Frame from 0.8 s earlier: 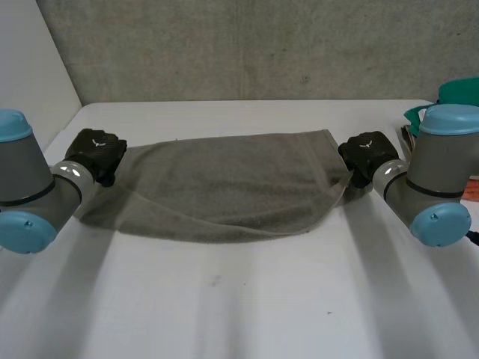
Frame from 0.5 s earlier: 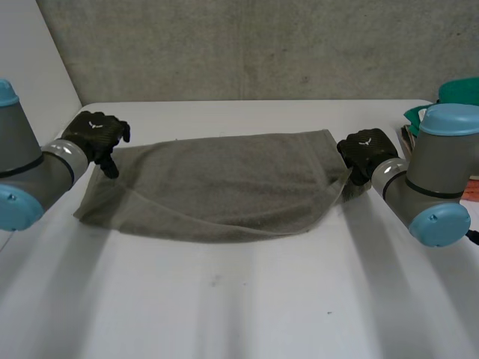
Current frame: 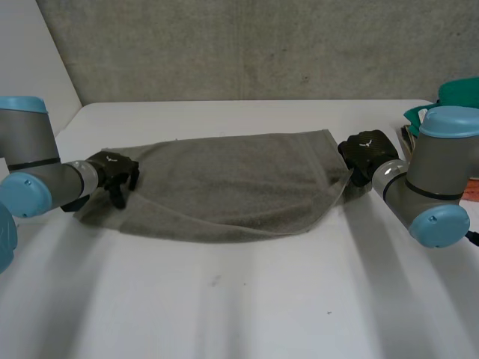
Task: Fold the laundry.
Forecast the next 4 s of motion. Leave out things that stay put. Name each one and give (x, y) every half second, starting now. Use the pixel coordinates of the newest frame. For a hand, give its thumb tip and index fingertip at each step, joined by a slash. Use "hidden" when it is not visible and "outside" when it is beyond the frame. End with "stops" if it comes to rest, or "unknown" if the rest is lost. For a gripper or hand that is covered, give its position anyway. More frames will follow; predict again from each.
grey-brown towel: (223, 187) (223, 187) (221, 186) (229, 192) (232, 193) (229, 192) (228, 187) (236, 162) (244, 138)
left black-gloved robot hand: (120, 206)/(132, 188) (116, 207)/(129, 188) (110, 199)/(119, 188) (122, 190)/(139, 160) (122, 211)/(139, 181) (105, 211)/(118, 191) (90, 198)/(99, 188) (94, 167)/(102, 158) (97, 135)/(104, 128)
right black-gloved robot hand: (358, 184)/(352, 171) (358, 182)/(352, 169) (362, 175)/(356, 163) (382, 200)/(373, 186) (384, 203)/(376, 190) (392, 211)/(382, 199) (400, 214)/(388, 202) (397, 180)/(388, 167) (395, 145)/(388, 132)

